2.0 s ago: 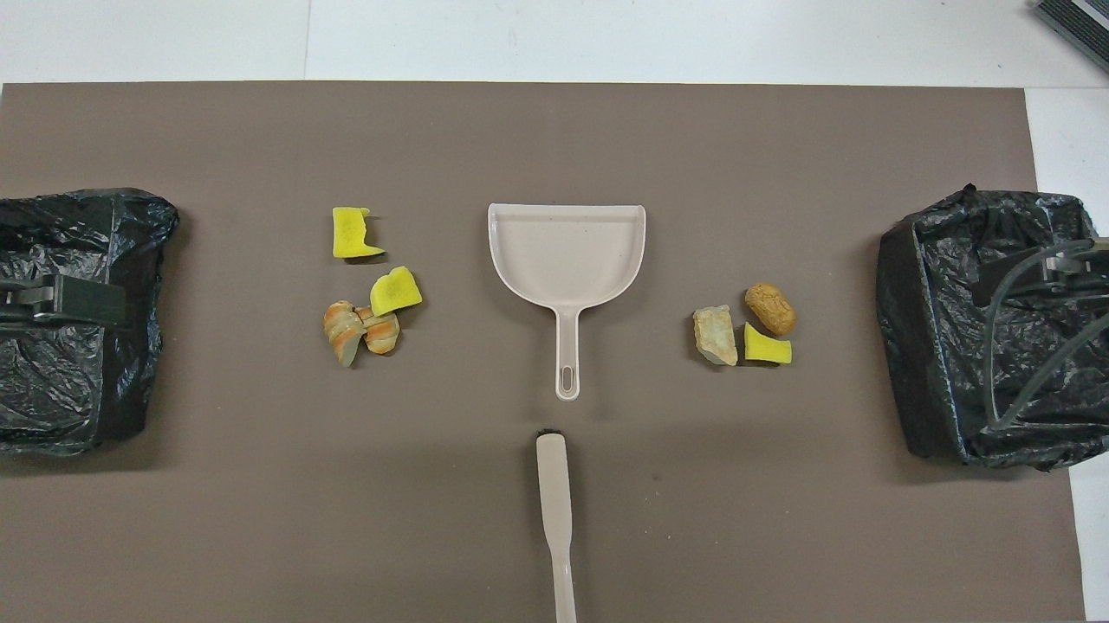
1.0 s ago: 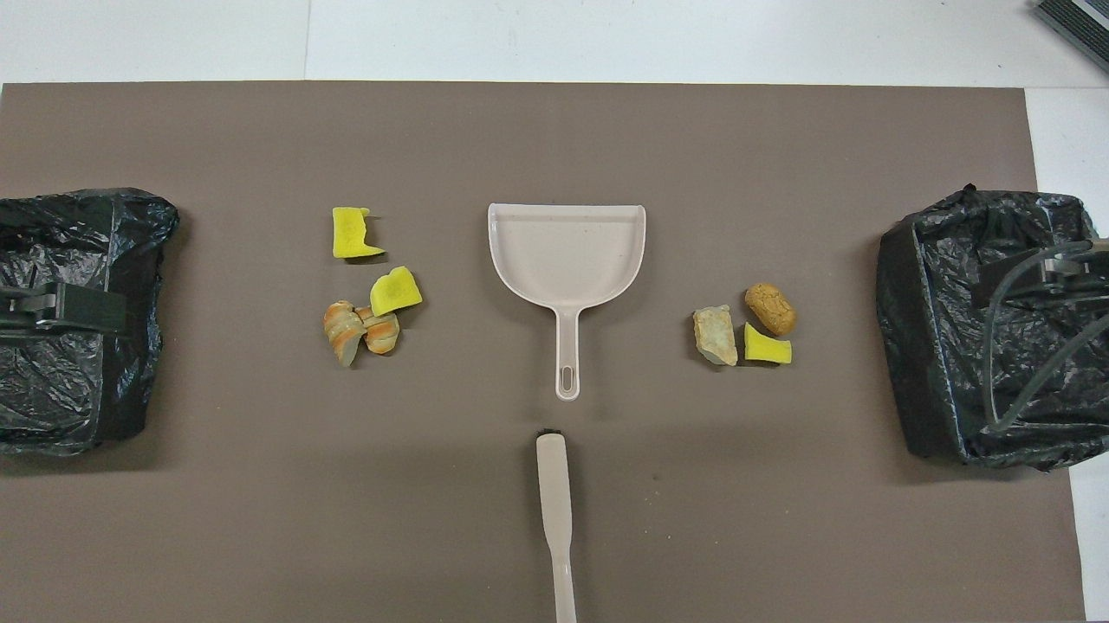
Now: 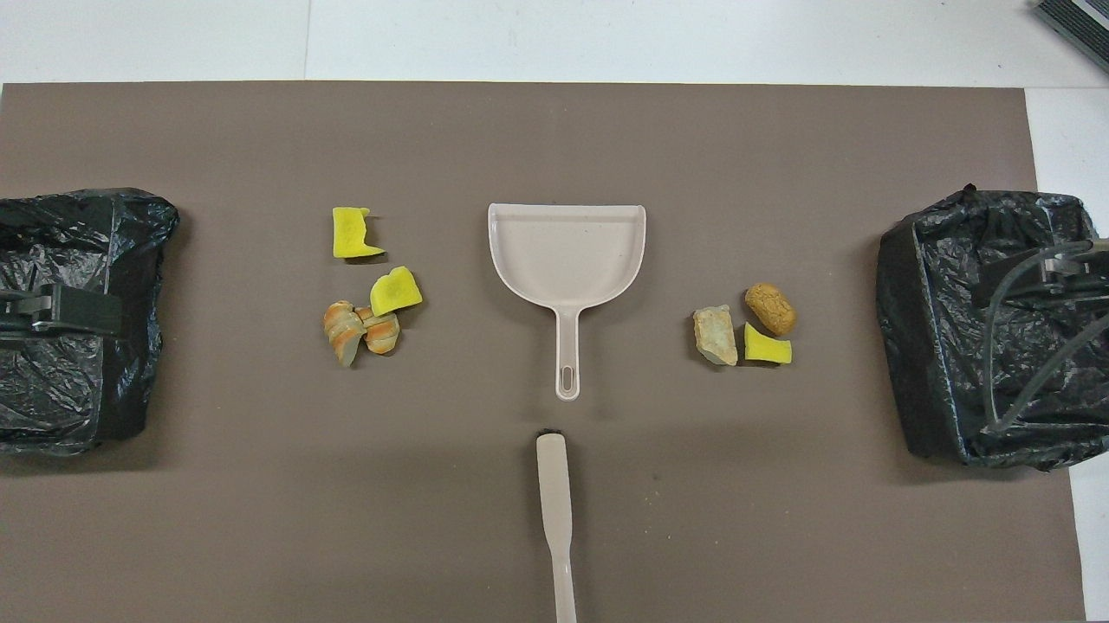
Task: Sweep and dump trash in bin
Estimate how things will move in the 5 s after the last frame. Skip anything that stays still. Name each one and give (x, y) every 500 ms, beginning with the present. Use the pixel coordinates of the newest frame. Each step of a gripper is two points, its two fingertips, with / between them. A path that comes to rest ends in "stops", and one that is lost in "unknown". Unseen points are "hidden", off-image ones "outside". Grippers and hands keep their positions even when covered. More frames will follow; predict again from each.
beige hand brush: (558, 533) (558, 533) (558, 533) (558, 533) (558, 533) (558, 533) (558, 533) (558, 533) (527, 518) (436, 475) (321, 392)
robot's left gripper: (130, 339)/(30, 349) (236, 385)/(144, 382) (375, 475)/(294, 460) (510, 505)/(430, 503) (587, 554)/(514, 555) (607, 592)/(538, 594) (599, 580)/(533, 582) (564, 589)/(543, 589) (537, 573)/(519, 572) (432, 525)/(412, 523) (310, 454)/(290, 451)
robot's right gripper: (1070, 303)/(975, 299) (1070, 303)/(975, 299) (1070, 303)/(975, 299) (1070, 303)/(975, 299) (1071, 304)/(975, 299) (1070, 303)/(974, 298) (971, 294)/(885, 298) (885, 303)/(805, 315) (778, 301)/(703, 312) (678, 300)/(608, 308) (592, 326)/(529, 327)

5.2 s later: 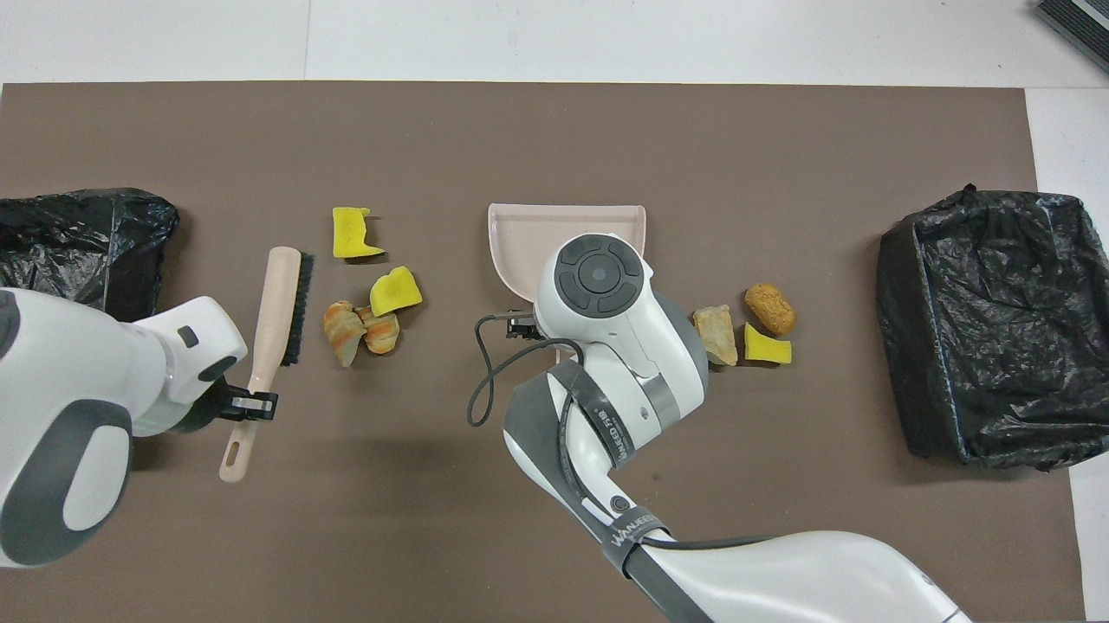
beige dustpan: (567, 270) (567, 270) (567, 273) (555, 268) (570, 282) (586, 296) (594, 319) (580, 322) (574, 324) stops
beige hand brush: (269, 350) (257, 261) (248, 256) (248, 251) (262, 281) (277, 311) (346, 330) (428, 352) (467, 367) (487, 363) (346, 274)
notched yellow sponge piece: (353, 234) (353, 234) (353, 234) (353, 234) (353, 234) (353, 234) (371, 227) (386, 230) stops
chunky yellow sponge piece: (395, 291) (395, 291) (395, 291) (395, 291) (395, 291) (395, 291) (419, 292) (478, 304) (527, 312) (567, 315) (567, 315)
long croissant piece: (343, 332) (343, 332) (343, 332) (343, 332) (343, 332) (343, 332) (384, 335) (463, 358) (492, 381) (528, 395) (522, 395)
short croissant piece: (379, 331) (379, 331) (379, 331) (379, 331) (379, 331) (379, 331) (419, 336) (496, 352) (514, 358) (554, 353) (553, 353)
robot's left gripper: (259, 399)/(240, 397) (257, 316)/(238, 315) (242, 311)/(223, 308) (253, 308)/(234, 306) (277, 351)/(259, 351) (302, 376)/(284, 377) (360, 381)/(342, 380) (434, 404)/(417, 403) (511, 430)/(494, 428) (447, 396)/(429, 396) (301, 296)/(281, 294)
robot's right gripper: (589, 333)/(531, 334) (586, 355)/(549, 356) (583, 365)/(562, 366) (631, 350)/(612, 362) (681, 322)/(673, 342) (712, 309)/(710, 331) (698, 301)/(699, 323) (683, 302)/(685, 324) (673, 305)/(675, 326) stops

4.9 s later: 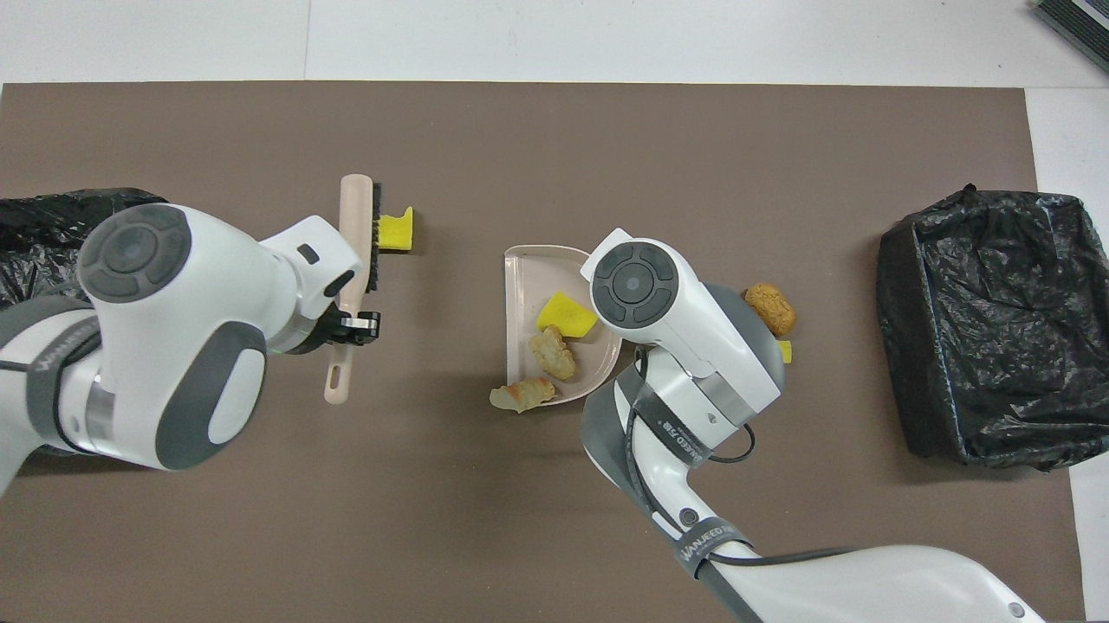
beige dustpan: (568, 325) (568, 325) (568, 325) (568, 325) (568, 326) (568, 327) (570, 325) (583, 312) (613, 296) (664, 281) (758, 290)
beige hand brush: (352, 279) (335, 254) (354, 269) (402, 329) (468, 364) (498, 362) (455, 352) (417, 390) (449, 436) (515, 479) (537, 486)
notched yellow sponge piece: (386, 230) (386, 230) (406, 244) (456, 284) (511, 314) (541, 313) (539, 309) (549, 295) (577, 278) (627, 262) (720, 270)
chunky yellow sponge piece: (567, 315) (567, 316) (567, 317) (567, 317) (573, 319) (584, 322) (586, 320) (597, 309) (626, 294) (677, 278) (770, 284)
long croissant piece: (522, 395) (522, 395) (522, 395) (522, 395) (527, 389) (533, 376) (517, 362) (521, 356) (553, 342) (605, 332) (705, 345)
short croissant piece: (553, 353) (552, 354) (551, 355) (551, 355) (555, 355) (561, 356) (563, 355) (572, 344) (602, 330) (656, 316) (756, 324)
robot's left gripper: (318, 309)/(299, 307) (300, 262)/(283, 257) (334, 313)/(318, 307) (401, 391)/(384, 386) (499, 423)/(482, 423) (530, 409)/(514, 414) (482, 399)/(465, 406) (433, 438)/(415, 444) (447, 477)/(429, 481) (532, 531)/(513, 533) (550, 535)/(532, 537)
robot's right gripper: (672, 306)/(674, 327) (672, 307)/(673, 328) (672, 309)/(673, 331) (673, 310)/(674, 331) (673, 312)/(674, 333) (674, 312)/(675, 333) (675, 310)/(676, 331) (690, 304)/(690, 326) (703, 293)/(703, 315) (774, 266)/(776, 289) (885, 267)/(890, 290)

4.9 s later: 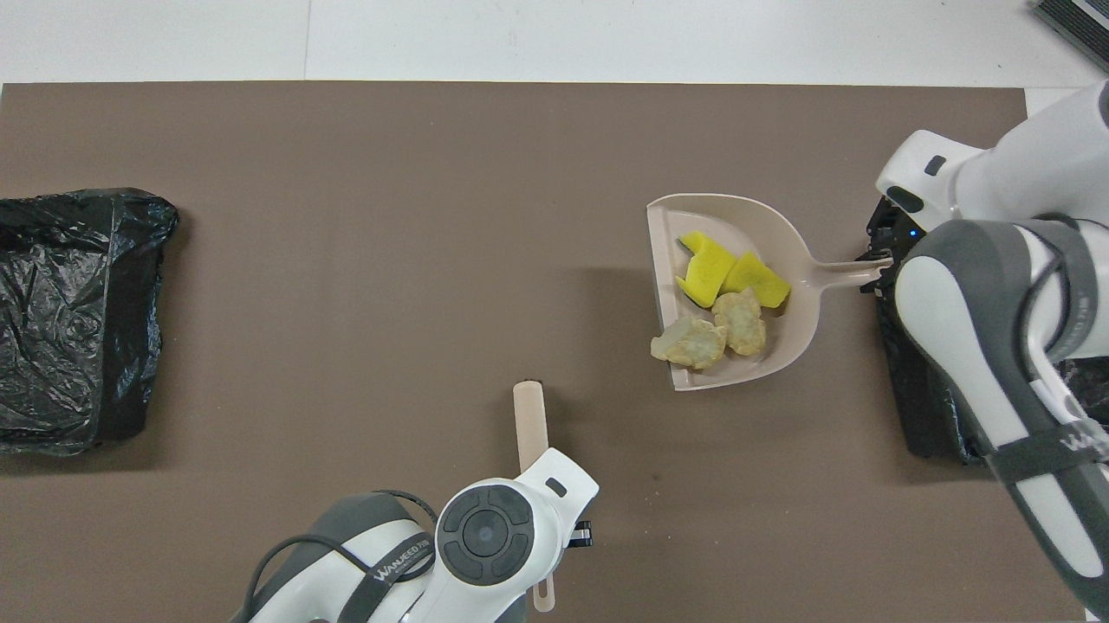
beige dustpan: (743, 287) (857, 308) (1019, 344) (1103, 365) (1107, 362) (1107, 300) (1107, 306) (1106, 318) (1101, 320) (1051, 319) (1021, 321)
notched yellow sponge piece: (705, 268) (819, 282) (986, 312) (1072, 332) (1095, 331) (1012, 263) (1029, 260) (1025, 266) (1026, 267) (1026, 267) hidden
chunky yellow sponge piece: (756, 282) (870, 294) (1044, 318) (1107, 337) hidden (1090, 279) (1107, 284) (1034, 326) (1009, 335) hidden hidden
long croissant piece: (690, 343) (811, 363) (985, 397) (1064, 414) (1029, 408) (982, 410) stops
short croissant piece: (740, 322) (861, 336) (1037, 363) (1107, 381) hidden (975, 334) (958, 348) (957, 348) (957, 348) hidden hidden
robot's left gripper: (551, 536)/(532, 538) (550, 531)/(532, 533) (551, 525)/(533, 527) (566, 504)/(513, 514) (506, 410)/(441, 434) (373, 394)/(301, 413) (269, 392)/(193, 400) (187, 366)/(102, 372) (136, 361)/(38, 368) (139, 365)/(41, 369) (115, 385)/(19, 389)
robot's right gripper: (866, 266)/(871, 289) (1025, 282)/(1035, 305) outside outside outside outside outside outside outside outside outside

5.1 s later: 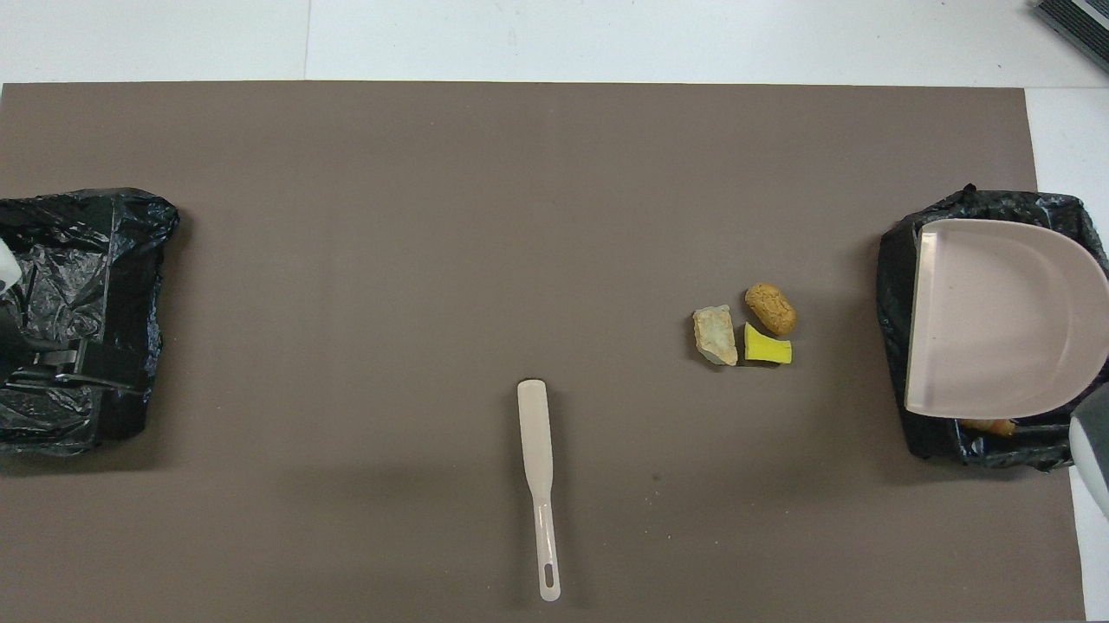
beige dustpan: (1017, 322) (865, 282) (806, 254) (771, 254) (654, 266) (555, 251) (549, 242) stops
robot's left gripper: (108, 383)/(11, 387) (83, 348)/outside (89, 339)/outside (84, 338)/outside (84, 338)/outside (84, 338)/outside (84, 338)/outside (84, 338)/outside (91, 318)/outside (220, 261)/(129, 253) (389, 246)/(310, 234)
robot's right gripper: outside/(1107, 364) (987, 364)/(969, 384) (886, 376)/(862, 387) (723, 380)/(698, 383) (602, 375)/(579, 375) (555, 344)/(534, 343) (559, 329)/(526, 328) (583, 324)/(515, 322) (588, 407)/(518, 411) (582, 495)/(515, 500) (570, 528)/(520, 530)

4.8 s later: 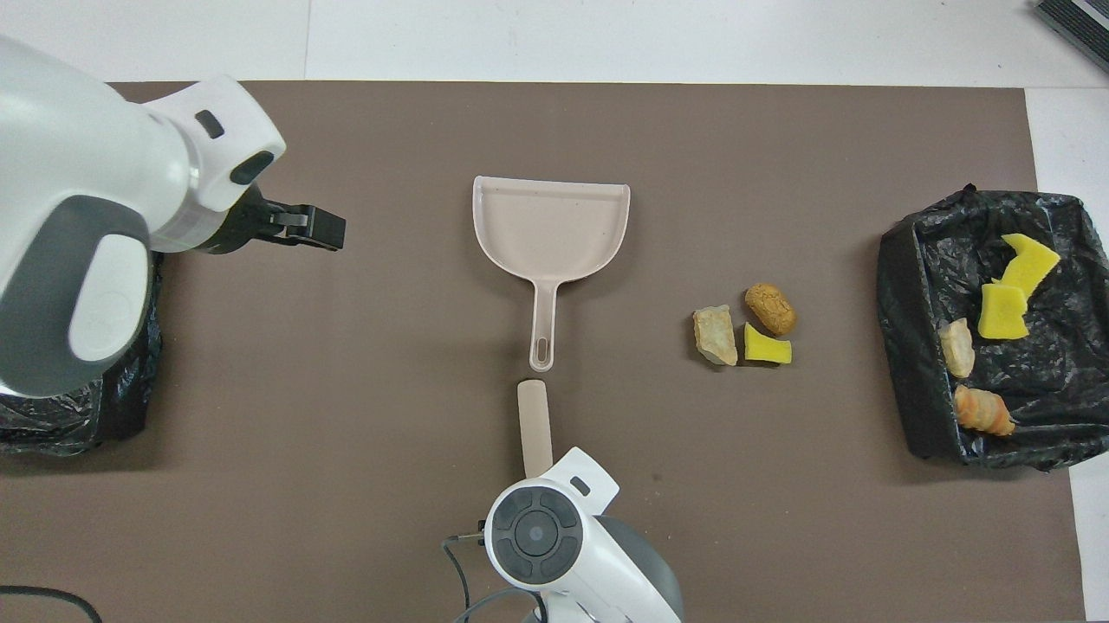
beige dustpan: (549, 242) (549, 242) (549, 242) (549, 242) (548, 242) (540, 240) (517, 227) (459, 233) (435, 270) (468, 302) (500, 335)
beige hand brush: (539, 479) (546, 479) (608, 463) (674, 440) (761, 382) (829, 350) (853, 354) (826, 363) (785, 369) (763, 375) (740, 381)
pale bread chunk: (714, 334) (714, 334) (714, 334) (714, 334) (714, 334) (714, 334) (714, 334) (712, 334) (700, 336) (687, 334) (674, 332)
brown oval nugget: (769, 308) (769, 308) (769, 308) (769, 308) (769, 308) (769, 308) (769, 308) (765, 308) (737, 310) (720, 312) (704, 315)
small yellow sponge wedge: (766, 346) (766, 346) (766, 346) (766, 346) (766, 346) (766, 346) (766, 346) (763, 347) (742, 351) (722, 353) (702, 355)
robot's left gripper: (328, 238)/(244, 228) (486, 237)/(413, 234) (540, 250)/(471, 247) (575, 305)/(511, 302) (569, 320)/(518, 317) (541, 326)/(519, 325) (487, 319)/(465, 312) (362, 320)/(346, 303) (321, 321)/(312, 300) (370, 355)/(365, 333) (403, 378)/(397, 357)
robot's right gripper: (573, 527)/(510, 529) (554, 529)/(536, 530) (599, 546)/(580, 546) (679, 490)/(659, 488) (770, 430)/(750, 430) (856, 389)/(837, 392) (870, 395)/(852, 399) (845, 404)/(828, 408) (801, 412)/(784, 414) (771, 420)/(753, 421) (735, 433)/(717, 433)

